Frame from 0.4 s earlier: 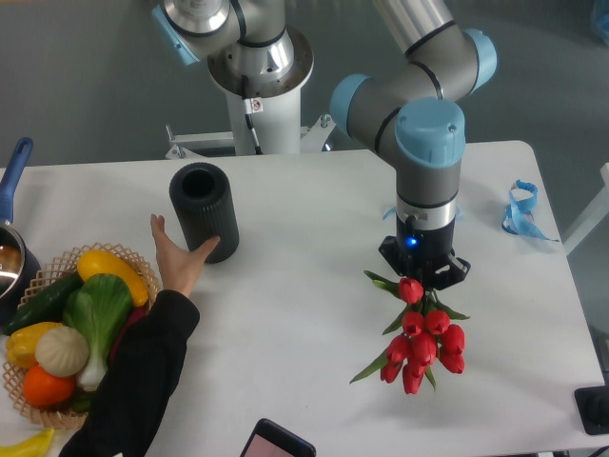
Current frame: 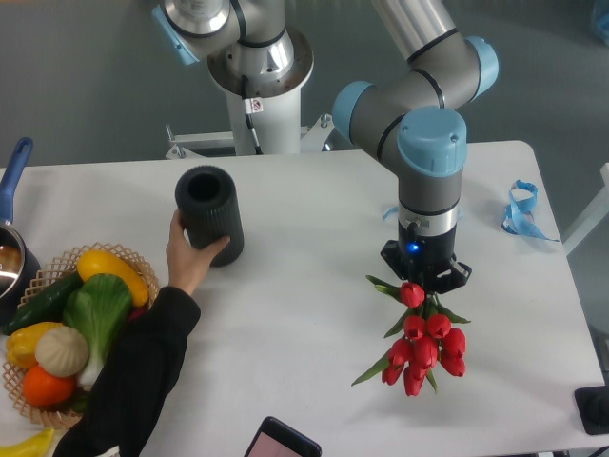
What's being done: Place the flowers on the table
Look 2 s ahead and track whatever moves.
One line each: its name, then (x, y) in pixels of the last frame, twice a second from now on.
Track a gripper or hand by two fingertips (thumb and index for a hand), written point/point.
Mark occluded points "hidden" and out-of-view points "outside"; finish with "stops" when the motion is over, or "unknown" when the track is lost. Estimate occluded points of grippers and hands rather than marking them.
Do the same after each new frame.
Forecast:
red tulip bouquet: (422, 335) (417, 336) (438, 348) (442, 350) (442, 350)
dark ribbed cylindrical vase: (209, 215) (198, 311) stops
black smartphone: (281, 447) (247, 455) hidden hidden hidden
human hand: (228, 239)/(178, 211) (220, 338)/(160, 312) outside outside outside
gripper: (424, 298)/(421, 297) (420, 300)/(416, 298) (442, 306)/(390, 287) (472, 294)/(418, 277) (486, 289)/(434, 270)

